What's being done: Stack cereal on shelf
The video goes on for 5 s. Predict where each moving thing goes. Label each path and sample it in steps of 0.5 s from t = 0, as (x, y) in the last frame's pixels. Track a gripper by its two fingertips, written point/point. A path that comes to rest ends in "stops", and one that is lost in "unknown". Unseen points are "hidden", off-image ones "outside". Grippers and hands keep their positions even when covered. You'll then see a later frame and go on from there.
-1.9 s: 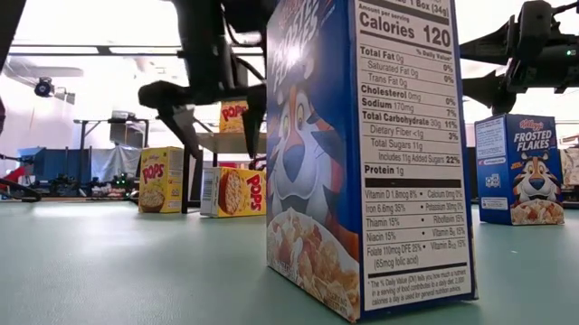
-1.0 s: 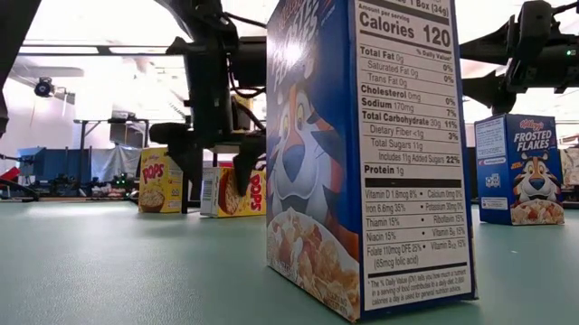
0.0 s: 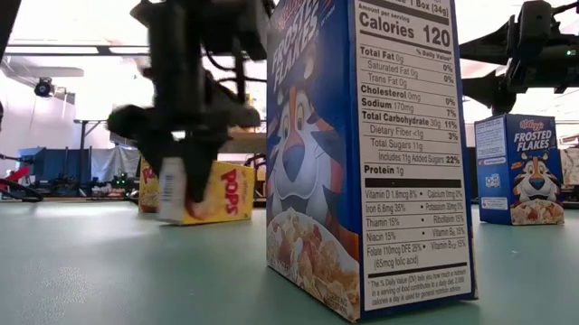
yellow Corn Pops cereal box: (205, 191) (168, 191) (159, 190) (159, 190) (159, 190) (159, 190) (160, 190) (163, 189) (173, 179) (188, 167) (196, 168)
robot's left gripper: (169, 199)/(189, 200) (125, 174)/(150, 176) (134, 164)/(180, 168) (179, 170)/(227, 174) (171, 200)/(221, 203) (179, 202)/(217, 204) (188, 202)/(214, 203) (197, 198)/(214, 199) (213, 168)/(228, 169) (218, 135)/(234, 133) (221, 129)/(236, 128)

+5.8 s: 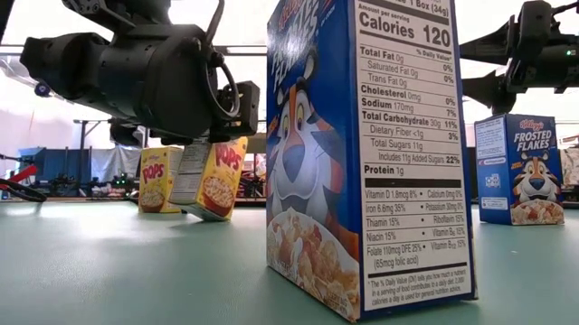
yellow Corn Pops cereal box: (210, 169) (204, 168) (198, 168) (197, 168) (197, 168) (197, 168) (197, 168) (197, 168) (197, 168) (194, 169) (210, 141)
robot's left gripper: (218, 135)/(236, 134) (213, 137)/(240, 135) (211, 133)/(239, 130) (195, 125)/(240, 116) (193, 100)/(244, 84) (165, 96)/(228, 82) (161, 105)/(215, 106) (169, 119)/(218, 126) (165, 136)/(214, 141) (175, 139)/(211, 141) (187, 113)/(228, 113)

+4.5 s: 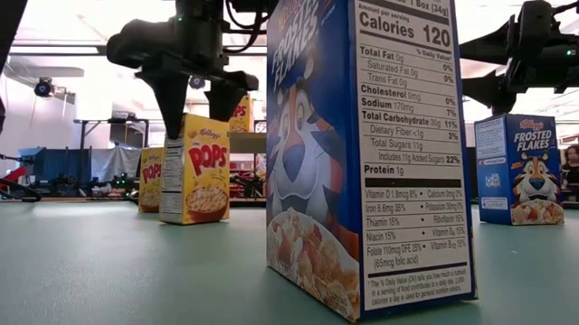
yellow Corn Pops cereal box: (194, 169) (210, 141) (218, 102) (225, 96) (223, 99) (225, 102) (226, 103) (227, 104) stops
robot's left gripper: (175, 139)/(211, 141) (187, 113)/(228, 113) (203, 81)/(239, 80) (213, 80)/(243, 78) (210, 85)/(238, 84) (215, 89)/(241, 87) (215, 94)/(242, 92) (215, 95)/(243, 92) (212, 95)/(245, 92) (211, 95)/(248, 92) (211, 94)/(250, 90)

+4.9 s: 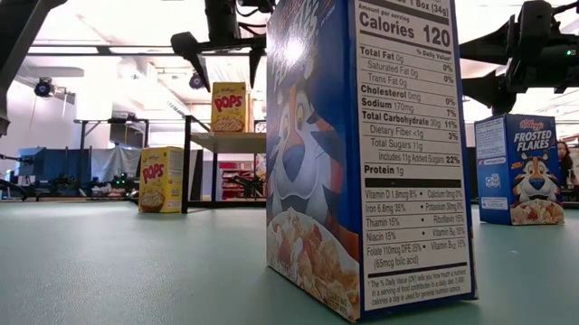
robot's left gripper: (210, 94)/(249, 90) (218, 108)/(258, 106) (224, 110)/(263, 107) (226, 118)/(266, 116) (228, 122)/(267, 122) (229, 122)/(267, 121) (226, 113)/(268, 111) (227, 104)/(268, 103) (228, 106)/(268, 105) (229, 107)/(269, 105) (232, 125)/(271, 123)

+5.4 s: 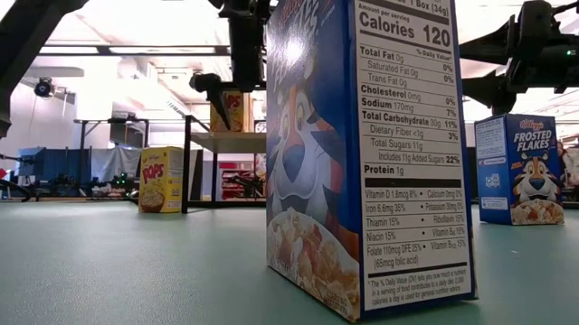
robot's left gripper: (230, 130)/(270, 129) (227, 131)/(266, 131) (227, 133)/(266, 132) (239, 133)/(278, 129) (229, 134)/(269, 132) (220, 125)/(260, 125) (205, 111)/(249, 113) (184, 92)/(236, 94) (160, 96)/(218, 99) (257, 82)/(300, 70) (284, 64)/(334, 29)

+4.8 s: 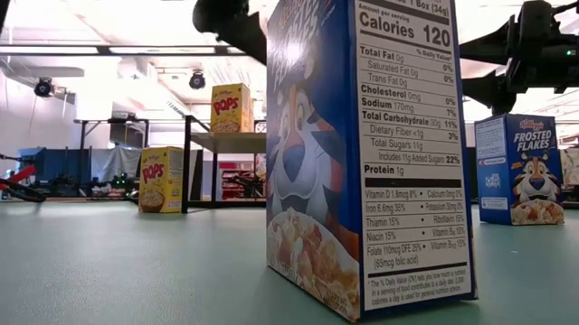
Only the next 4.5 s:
robot's left gripper: (280, 66)/(328, 36) (292, 87)/(344, 51) (296, 93)/(347, 61) (300, 112)/(352, 87) (307, 120)/(361, 97) (308, 117)/(363, 93) (310, 114)/(362, 92) (314, 112)/(353, 97) (312, 117)/(352, 103) (311, 122)/(351, 106)

